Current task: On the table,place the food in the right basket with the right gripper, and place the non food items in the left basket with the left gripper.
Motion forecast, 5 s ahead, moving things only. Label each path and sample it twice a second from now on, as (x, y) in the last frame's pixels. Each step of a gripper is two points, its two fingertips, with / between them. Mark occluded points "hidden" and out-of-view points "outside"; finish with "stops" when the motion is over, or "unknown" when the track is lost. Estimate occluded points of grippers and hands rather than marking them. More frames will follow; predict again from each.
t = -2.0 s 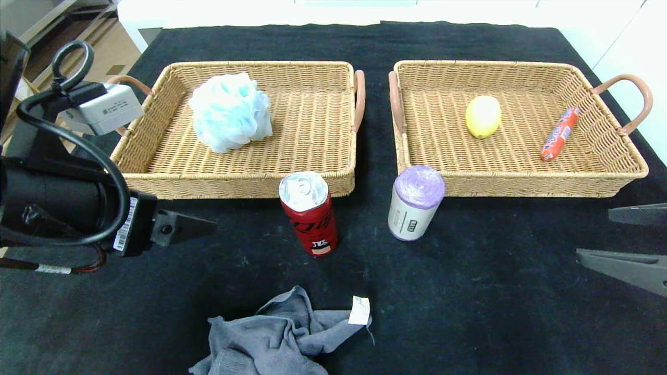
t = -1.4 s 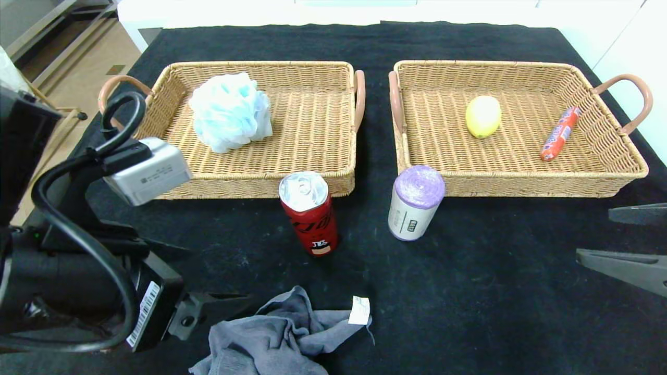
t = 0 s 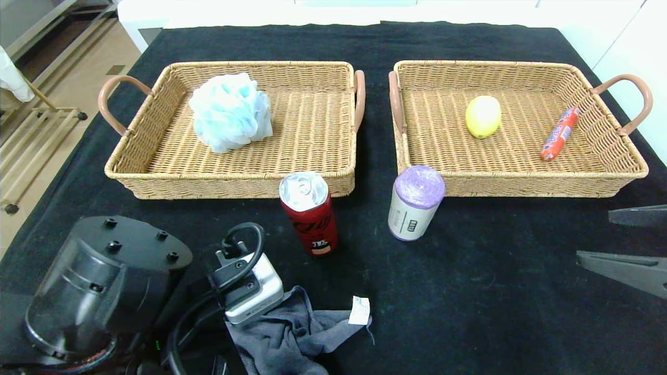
gray cloth: (277, 340) (277, 340) (277, 340) (279, 340) (279, 339) (274, 336) (259, 329) (228, 299) (203, 239) (209, 179) (226, 121)
left gripper: (269, 369)/(216, 325) (282, 366)/(233, 324) (292, 363)/(249, 324) (285, 356)/(256, 331) (276, 350)/(259, 334) (266, 345)/(256, 335) (249, 341)/(238, 331) (222, 316)/(212, 305) (209, 250)/(199, 240) (221, 183)/(212, 175) (241, 118)/(233, 112)

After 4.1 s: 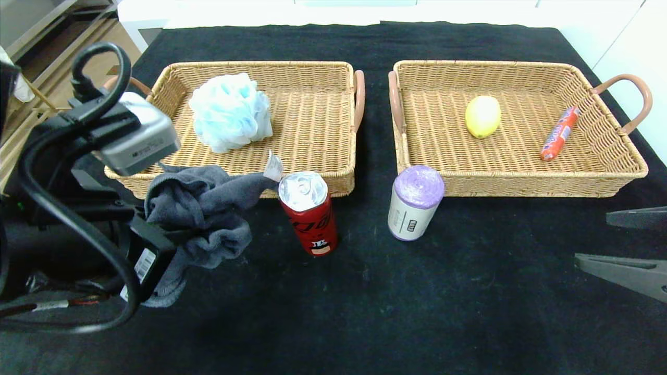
gray cloth: (197, 222) (214, 164) (231, 110) (254, 83) (269, 86) (275, 99) (282, 118) (287, 129) stops
left gripper: (206, 230)/(196, 221) (226, 166)/(217, 158) (247, 106)/(239, 100) (274, 83)/(266, 78) (287, 90)/(278, 84) (292, 94)/(271, 81) (299, 94)/(261, 74) (303, 86)/(261, 68) (317, 98)/(267, 76) (323, 144)/(266, 114) (331, 193)/(271, 153)

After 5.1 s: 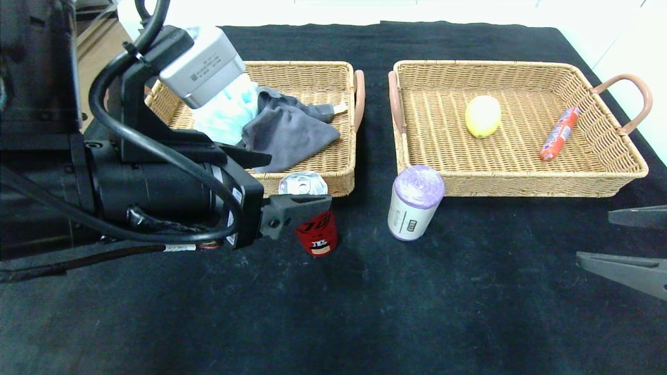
red drink can: (310, 215) (310, 215) (310, 215) (310, 214) (310, 214) (310, 213) (312, 205) (315, 194) (329, 135) (362, 88) (388, 81)
left gripper: (332, 200)/(272, 158) (338, 215)/(280, 174) (343, 230)/(288, 190) (344, 227)/(292, 191) (343, 221)/(296, 190) (343, 215)/(299, 188) (346, 207)/(301, 179) (350, 195)/(304, 167) (368, 134)/(318, 110) (401, 83)/(351, 64) (426, 74)/(378, 57)
right gripper: (576, 258)/(608, 217) (575, 259)/(607, 217) (573, 259)/(606, 218) (573, 259)/(606, 218) (573, 259)/(606, 218) (573, 259)/(606, 218) (574, 258)/(606, 217) (575, 257)/(607, 217) (576, 256)/(608, 215) (578, 250)/(611, 210) (581, 246)/(614, 206)

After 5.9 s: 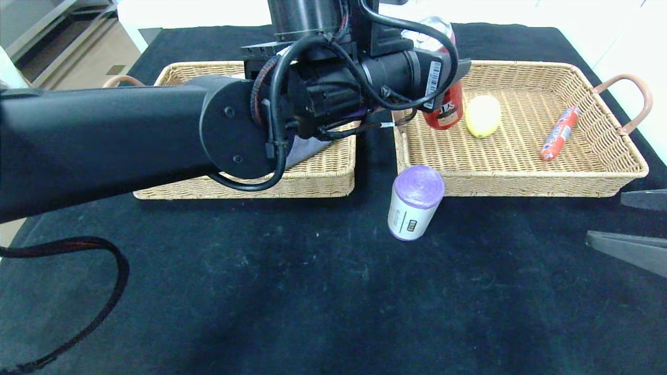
red drink can: (437, 73) (433, 87) (431, 148) stops
left gripper: (471, 64)/(426, 49) (465, 78)/(422, 64) (467, 84)/(415, 65) (472, 84)/(416, 63) (468, 69)/(414, 49) (445, 95)/(387, 70) (436, 134)/(378, 104) (448, 157)/(390, 128) (458, 180)/(400, 150) (460, 196)/(401, 167) (457, 205)/(398, 180)
right gripper: (587, 237)/(620, 198) (584, 237)/(619, 199) (580, 239)/(615, 200) (579, 239)/(614, 201) (575, 239)/(611, 202) (574, 239)/(609, 203) (573, 238)/(609, 203) (573, 236)/(609, 202) stops

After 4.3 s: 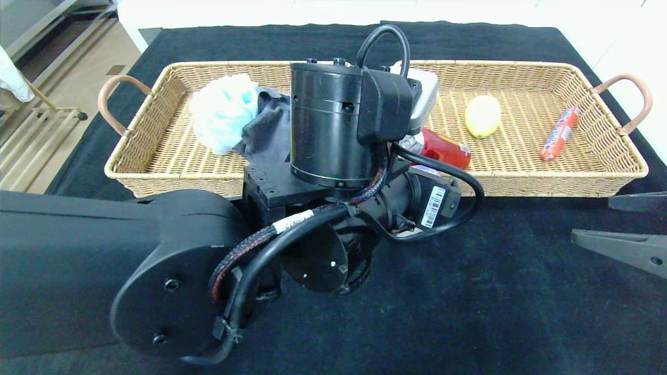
purple roll with white label: (415, 202) (415, 202) hidden hidden hidden hidden hidden hidden hidden hidden (369, 181)
left gripper: (461, 193)/(401, 161) (458, 204)/(399, 177) (455, 209)/(396, 185) (452, 210)/(394, 187) (447, 203)/(391, 184) (440, 204)/(396, 187) (439, 205)/(396, 188) (437, 210)/(393, 193) (435, 216)/(390, 199) (426, 214)/(379, 196) (403, 175)/(350, 155)

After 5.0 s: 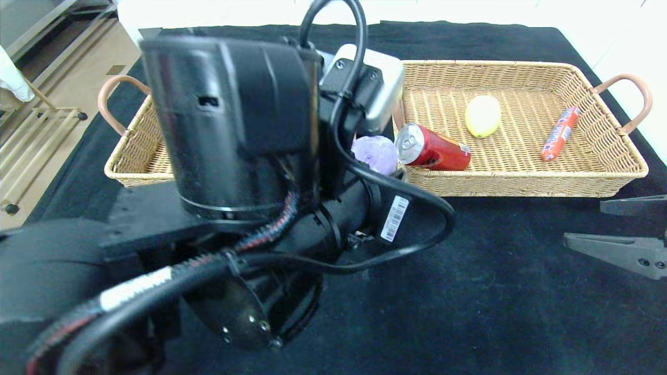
purple roll with white label: (369, 181) (327, 108) (305, 73) (302, 79) (299, 86) (313, 125) (322, 145) stops
left gripper: (403, 175)/(350, 155) (356, 92)/(303, 77) (331, 55)/(282, 45) (328, 63)/(281, 53) (324, 72)/(280, 60) (325, 76)/(274, 62) (320, 93)/(265, 74) (287, 139)/(230, 114) outside outside outside
right gripper: (564, 239)/(599, 206) (564, 239)/(600, 206) (564, 239)/(600, 206) (564, 239)/(601, 206) (565, 239)/(601, 205) (566, 238)/(602, 205) (565, 237)/(602, 204) (588, 229)/(634, 205) outside outside outside

